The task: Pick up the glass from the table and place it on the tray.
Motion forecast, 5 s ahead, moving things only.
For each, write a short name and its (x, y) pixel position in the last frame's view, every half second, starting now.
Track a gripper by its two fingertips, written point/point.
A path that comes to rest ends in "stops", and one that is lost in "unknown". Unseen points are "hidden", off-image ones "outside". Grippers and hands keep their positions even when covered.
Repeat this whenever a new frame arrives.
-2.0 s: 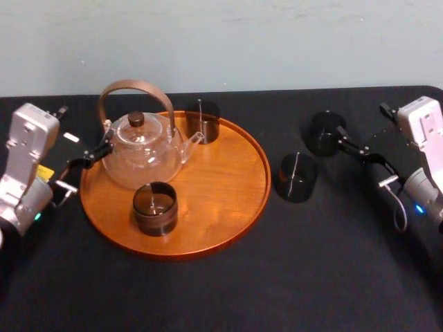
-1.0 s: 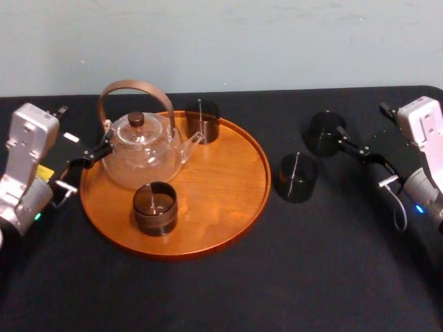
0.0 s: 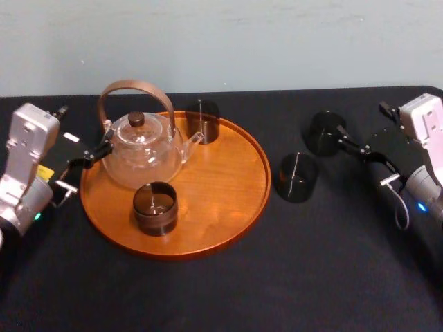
smoky dark glass: (298, 178) (298, 178) (298, 178) (298, 178) (298, 178) (298, 178) (297, 178) (296, 177) (295, 177) (292, 174) (274, 164)
robot's right gripper: (342, 130)/(381, 110) (332, 148)/(370, 124) (314, 179)/(350, 153) (310, 192)/(343, 170) (306, 194)/(338, 173) (299, 184)/(330, 163) (284, 184)/(313, 163) (279, 183)/(307, 163) (280, 182)/(306, 164) (278, 179)/(304, 160) (258, 170)/(284, 148)

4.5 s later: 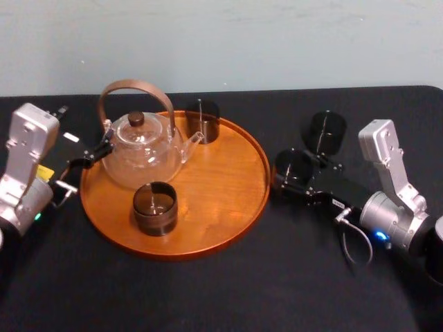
smoky dark glass: (292, 174) (274, 164) (243, 167) (222, 179) (208, 190) (206, 195) (204, 198) stops
robot's right gripper: (278, 179)/(304, 160) (258, 170)/(284, 148) (227, 174)/(253, 150) (206, 187)/(230, 161) (194, 200)/(217, 172) (192, 204)/(214, 177) (189, 208)/(211, 181) (187, 210)/(210, 184) (188, 212)/(211, 185) (192, 211)/(217, 182) (202, 211)/(228, 181)

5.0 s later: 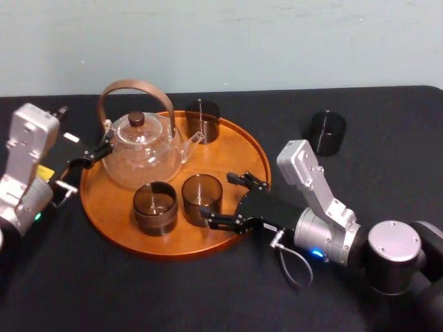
robot's right gripper: (202, 211)/(228, 181) (215, 218)/(241, 188) (228, 225)/(255, 195) (248, 210)/(277, 182) (304, 180)/(337, 158) (340, 166)/(374, 151) (345, 148)/(378, 136) (331, 138)/(363, 126) (321, 134)/(352, 122) (313, 133)/(343, 121) (310, 132)/(340, 120)

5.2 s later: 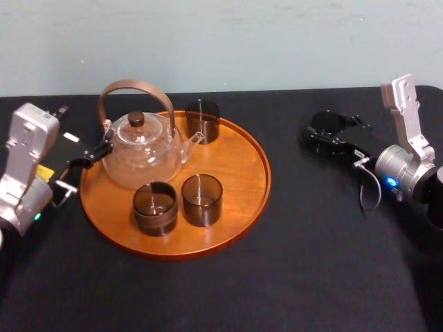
smoky dark glass: (326, 133) (326, 133) (326, 133) (326, 133) (326, 133) (326, 133) (326, 133) (325, 131) (325, 128) (303, 124) (269, 127)
robot's right gripper: (310, 132)/(340, 120) (311, 131)/(338, 121) (311, 131)/(338, 121) (311, 131)/(338, 121) (311, 131)/(338, 121) (311, 131)/(338, 121) (311, 131)/(338, 121) (311, 131)/(338, 121) (309, 127)/(335, 116) (287, 124)/(313, 109) (251, 129)/(276, 113)

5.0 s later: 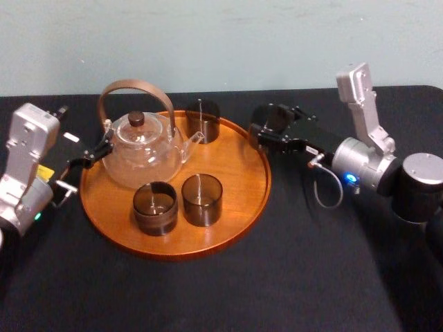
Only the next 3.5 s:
smoky dark glass: (269, 127) (250, 138) (237, 145) (232, 149) stops
robot's right gripper: (251, 129)/(276, 113) (230, 138)/(254, 122) (219, 149)/(242, 133) (216, 151)/(239, 135) (217, 152)/(242, 134) (231, 146)/(258, 127) (265, 146)/(293, 128) (319, 124)/(351, 112)

